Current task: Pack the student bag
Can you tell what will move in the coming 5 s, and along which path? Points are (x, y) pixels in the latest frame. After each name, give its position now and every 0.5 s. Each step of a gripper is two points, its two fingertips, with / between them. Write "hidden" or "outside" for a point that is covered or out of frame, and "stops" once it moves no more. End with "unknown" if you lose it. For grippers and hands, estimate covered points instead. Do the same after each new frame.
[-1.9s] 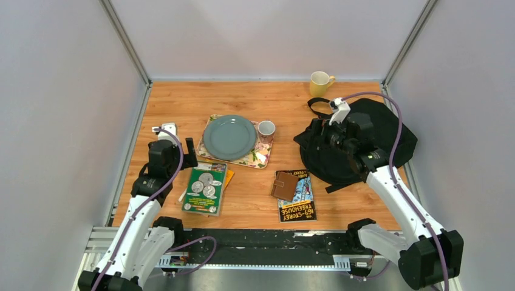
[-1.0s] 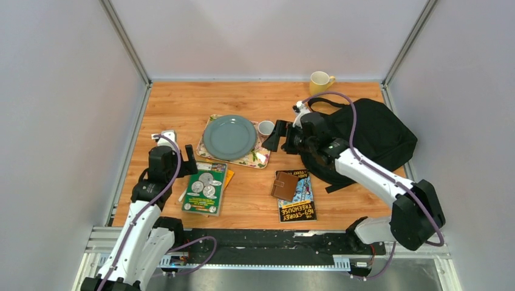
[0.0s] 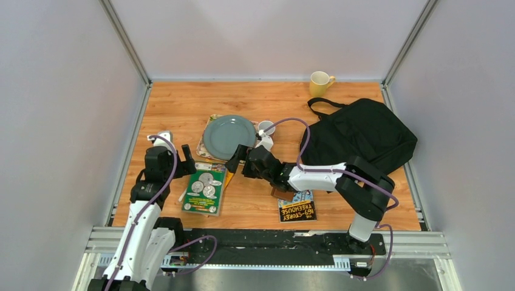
floral tray: (235, 142) (235, 142) (235, 136) (234, 129) (237, 111) (238, 105) stops
grey-green plate: (230, 137) (230, 137) (230, 131) (229, 124) (231, 108) (233, 103) stops
small pink patterned cup: (266, 131) (266, 131) (266, 125) (265, 118) (266, 99) (266, 92) stops
green coin book: (204, 188) (204, 188) (204, 188) (204, 188) (204, 188) (204, 188) (204, 188) (198, 186) (185, 182) stops
thin yellow book: (207, 186) (207, 186) (207, 186) (207, 186) (207, 186) (207, 186) (207, 186) (200, 184) (188, 182) stops
robot's left gripper: (171, 166)/(192, 161) (170, 167)/(191, 161) (171, 167)/(192, 161) (173, 167)/(194, 162) (174, 167)/(194, 162) (174, 167)/(195, 162) (175, 165)/(195, 161) (173, 161)/(194, 157) (167, 160)/(189, 155) (181, 159)/(201, 158) (220, 171)/(237, 177)
robot's right gripper: (227, 164)/(246, 168) (226, 159)/(244, 166) (223, 156)/(240, 164) (221, 141)/(238, 150) (227, 121)/(243, 130) (231, 120)/(247, 128) (229, 154)/(247, 158) (206, 186)/(222, 191) (200, 170)/(216, 177) (259, 147)/(278, 151) (301, 182)/(320, 192)

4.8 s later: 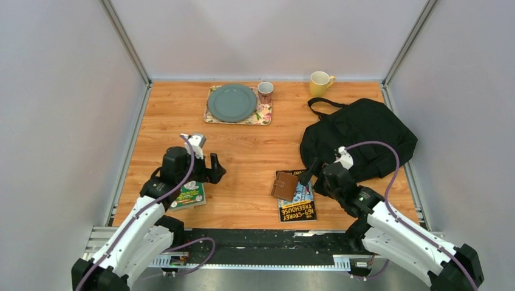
black backpack: (358, 141) (358, 141) (358, 141) (358, 141) (358, 141) (358, 141) (357, 142) (356, 142) (356, 142) (345, 147) (328, 156)
green coin book: (185, 182) (185, 182) (185, 182) (185, 182) (185, 182) (185, 182) (179, 182) (175, 181) stops
thin yellow book: (188, 182) (188, 182) (188, 182) (188, 182) (188, 182) (188, 182) (181, 181) (177, 181) stops
Treehouse paperback book: (296, 195) (281, 193) (248, 186) (227, 182) (227, 182) (226, 182) (217, 181) (211, 180) stops
brown leather wallet: (284, 186) (272, 184) (244, 178) (223, 173) (219, 173) (217, 173) (209, 172) (204, 171) stops
robot's left gripper: (206, 166)/(224, 170) (225, 172)/(242, 178) (216, 171)/(235, 176) (219, 169)/(237, 175) (249, 179)/(265, 187) (249, 182)/(267, 187) (236, 179)/(254, 183) (233, 181)/(251, 187) (240, 178)/(258, 185) (240, 176)/(258, 183) (239, 157)/(258, 164)
robot's right gripper: (299, 176)/(318, 184) (293, 185)/(310, 197) (253, 172)/(267, 186) (255, 140)/(267, 155) (309, 123)/(326, 137) (326, 144)/(341, 161) (319, 158)/(327, 179) (322, 160)/(323, 183) (328, 161)/(327, 182) (325, 165)/(325, 166) (306, 199)/(306, 199)

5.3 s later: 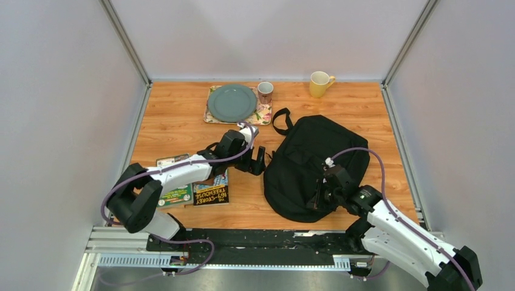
black backpack: (314, 166) (315, 164) (303, 165) (305, 166) (305, 166) (298, 160) (293, 154) (295, 154) (295, 154) (296, 155) (299, 157)
robot's left gripper: (248, 161)/(265, 168) (274, 176)/(274, 177) (275, 197)/(275, 197) (295, 208)/(295, 208) (307, 212)/(307, 212) (301, 203)/(301, 204) (278, 204)/(289, 216) (258, 168)/(273, 172) (252, 163)/(268, 166) (245, 172)/(261, 176) (241, 180)/(257, 183)
robot's right gripper: (307, 207)/(307, 207) (312, 202)/(312, 202) (317, 192)/(318, 192) (332, 185)/(332, 185) (336, 182)/(336, 182) (326, 171)/(327, 171) (321, 154)/(335, 156) (322, 162)/(336, 170) (330, 171)/(349, 184) (338, 176)/(341, 178) (341, 164)/(360, 177)

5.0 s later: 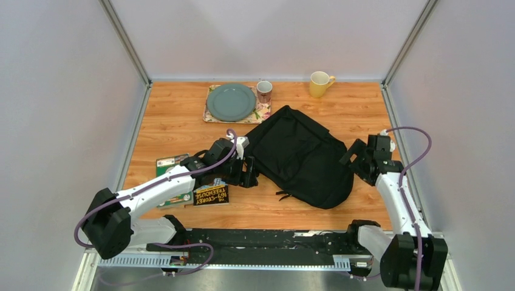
black backpack: (299, 157) (299, 157) (299, 158) (298, 160) (296, 161) (291, 160) (285, 161) stops
robot's left gripper: (241, 180)/(257, 183) (243, 182)/(258, 186) (242, 182)/(258, 185) (252, 179)/(266, 178) (265, 175)/(270, 173) (261, 174)/(261, 174) (254, 169)/(254, 169) (256, 166)/(256, 166) (256, 166)/(256, 166) (254, 170)/(254, 170) (254, 172)/(254, 172)
robot's right gripper: (342, 162)/(361, 176) (340, 157)/(350, 165) (340, 154)/(341, 154) (338, 165)/(338, 165) (335, 165)/(335, 165) (329, 154)/(331, 155) (327, 137)/(340, 143) (281, 203)/(292, 205) (274, 204)/(288, 206) (282, 189)/(297, 191) (277, 195)/(291, 196)

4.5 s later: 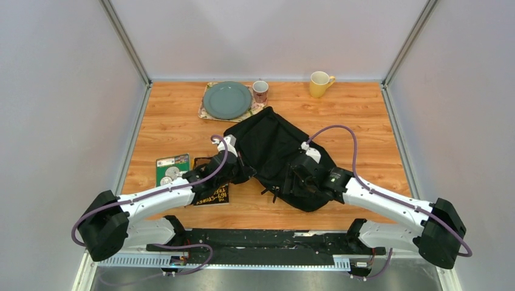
robot's right gripper: (283, 189)/(298, 191) (276, 196)/(290, 197) (266, 205)/(279, 208) (265, 198)/(275, 202) (269, 195)/(272, 197) (271, 195)/(273, 196) (274, 195)/(274, 195) (274, 202)/(274, 202) (273, 202)/(273, 201) (273, 201)/(273, 201) (282, 210)/(282, 210)

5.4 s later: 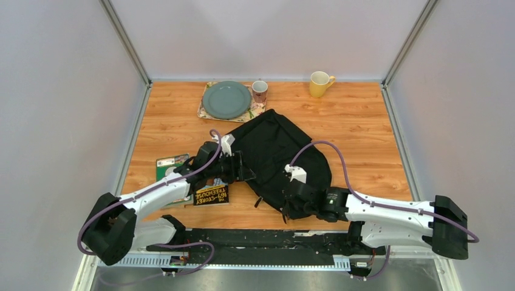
robot's left gripper: (243, 176)/(255, 175) (245, 185)/(256, 183) (247, 185)/(256, 182) (247, 185)/(256, 183) (247, 186)/(258, 183) (254, 192)/(264, 190) (261, 183)/(261, 183) (253, 176)/(256, 177) (241, 179)/(253, 179) (247, 202)/(259, 198) (261, 197)/(270, 190)

